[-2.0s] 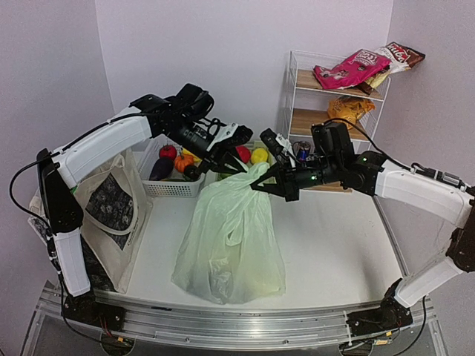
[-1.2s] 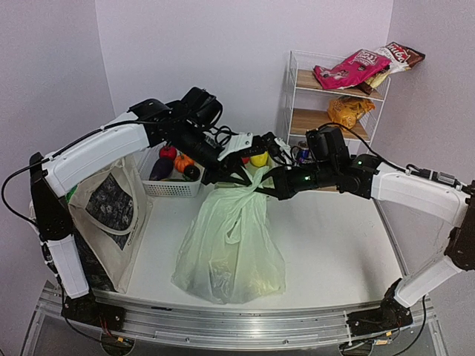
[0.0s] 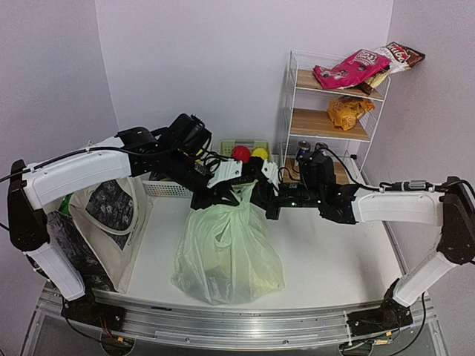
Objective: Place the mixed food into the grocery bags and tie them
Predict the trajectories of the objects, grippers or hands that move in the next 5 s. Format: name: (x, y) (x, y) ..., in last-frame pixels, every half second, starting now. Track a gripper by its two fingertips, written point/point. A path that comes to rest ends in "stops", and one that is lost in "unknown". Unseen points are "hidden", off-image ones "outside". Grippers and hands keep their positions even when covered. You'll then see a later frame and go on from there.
light green plastic bag: (229, 250) (228, 248) (228, 248) (228, 248) (228, 249) (228, 249) (228, 246) (227, 243) (227, 241) (228, 239) (230, 236)
robot's left gripper: (238, 205)/(238, 207) (222, 196)/(214, 220) (219, 143)/(220, 159) (238, 191)/(237, 207) (238, 198)/(238, 215) (234, 210)/(234, 211) (231, 199)/(231, 200) (232, 200)/(232, 202) (231, 197)/(231, 198) (222, 189)/(220, 212) (223, 199)/(223, 200)
robot's right gripper: (241, 193)/(241, 193) (247, 187)/(247, 187) (247, 192)/(247, 192) (246, 192)/(246, 192) (244, 190)/(244, 190) (247, 193)/(247, 192) (258, 204)/(269, 185) (234, 196)/(247, 181) (231, 199)/(233, 196) (236, 196)/(236, 196) (245, 201)/(245, 200)

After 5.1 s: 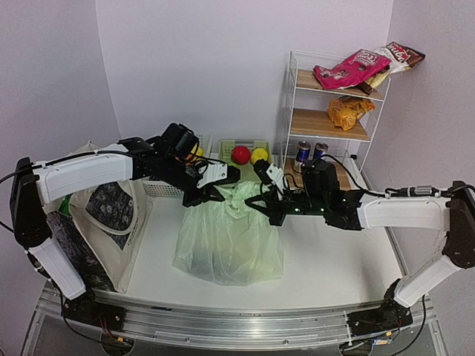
robot's left gripper: (222, 198)/(222, 199) (224, 199)/(224, 200) (225, 199)/(219, 220) (207, 141)/(206, 156) (222, 183)/(222, 193) (233, 188)/(232, 197) (233, 189)/(232, 198) (232, 189)/(232, 190) (230, 190)/(230, 192) stops
robot's right gripper: (247, 201)/(247, 201) (244, 194)/(244, 194) (240, 189)/(240, 189) (240, 194)/(240, 194) (239, 194)/(239, 194) (239, 192)/(239, 192) (239, 190)/(239, 190) (239, 191)/(239, 191) (246, 199)/(258, 185) (257, 192)/(265, 180) (250, 190)/(254, 182)

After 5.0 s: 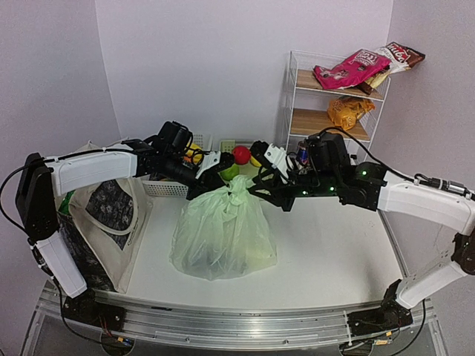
robot's left gripper: (230, 192)/(229, 193) (229, 194)/(229, 195) (229, 193)/(229, 195) (221, 190)/(221, 191) (222, 188)/(222, 189) (223, 190)/(223, 192) (223, 190)/(223, 192) (223, 191)/(223, 192) (223, 191)/(223, 192) (218, 192)/(218, 193) (211, 194)/(211, 196)
robot's right gripper: (250, 190)/(254, 182) (247, 188)/(250, 181) (248, 183)/(249, 182) (263, 196)/(263, 196) (255, 198)/(268, 185) (248, 186)/(257, 184) (246, 190)/(250, 190) (243, 191)/(249, 191) (239, 190)/(244, 191) (249, 197)/(249, 197) (256, 213)/(257, 213)

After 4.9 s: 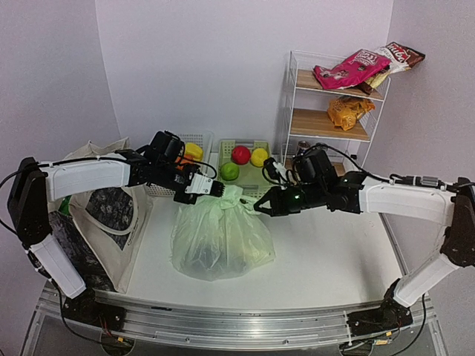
light green plastic bag: (221, 234) (220, 236) (219, 234) (218, 232) (218, 231) (218, 232) (219, 233) (219, 233) (219, 232) (220, 223) (228, 203)
robot's left gripper: (213, 193)/(212, 194) (211, 189)/(211, 190) (202, 185)/(202, 187) (205, 186)/(205, 187) (206, 173)/(206, 174) (190, 191)/(190, 192) (194, 184)/(194, 185) (197, 177)/(197, 178) (198, 177)/(198, 178) (200, 150)/(200, 151) (203, 131)/(204, 132)
robot's right gripper: (256, 207)/(256, 207) (256, 229)/(256, 229) (252, 228)/(252, 228) (250, 234)/(250, 234) (252, 243)/(252, 243) (261, 256)/(261, 256) (262, 256)/(262, 256) (261, 261)/(261, 261) (264, 263)/(264, 263) (254, 235)/(254, 235) (228, 184)/(228, 184)

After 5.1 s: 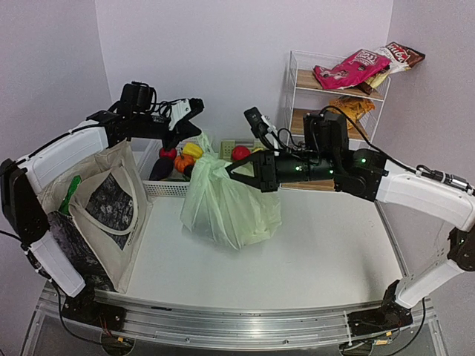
light green plastic bag: (230, 199) (218, 201) (224, 204) (223, 206) (223, 206) (223, 206) (223, 206) (223, 206) (221, 209) (223, 203) (224, 210)
robot's left gripper: (198, 132)/(199, 133) (196, 155)/(196, 156) (196, 159)/(196, 160) (199, 160)/(199, 161) (198, 154)/(200, 171) (183, 154)/(197, 157) (204, 169)/(214, 168) (209, 169)/(210, 169) (211, 183)/(212, 183) (219, 157)/(219, 157) (213, 172)/(213, 171)
robot's right gripper: (223, 173)/(224, 173) (229, 184)/(229, 184) (250, 210)/(250, 210) (233, 223)/(244, 219) (230, 239)/(243, 235) (229, 228)/(246, 222) (224, 226)/(239, 220) (238, 220)/(238, 220) (254, 240)/(254, 240) (235, 237)/(235, 237) (234, 257)/(234, 257)

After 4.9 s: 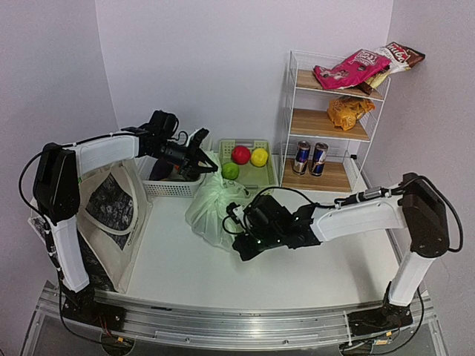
light green plastic bag: (223, 208) (224, 217) (221, 210) (219, 211) (233, 221) (247, 227) (274, 226) (283, 225) stops
robot's left gripper: (215, 167)/(215, 166) (208, 186)/(208, 186) (204, 179)/(204, 179) (216, 160)/(216, 162) (207, 205)/(207, 206) (205, 209)/(205, 210) (187, 216)/(187, 218) (198, 205)/(196, 222) (252, 195)/(250, 219) (261, 203)/(259, 222) (263, 203)/(263, 204)
robot's right gripper: (236, 251)/(236, 251) (240, 266)/(240, 266) (236, 257)/(236, 257) (237, 181)/(237, 181) (266, 179)/(266, 179) (271, 185)/(271, 185) (327, 190)/(327, 191) (316, 187)/(316, 187) (308, 192)/(308, 192) stops

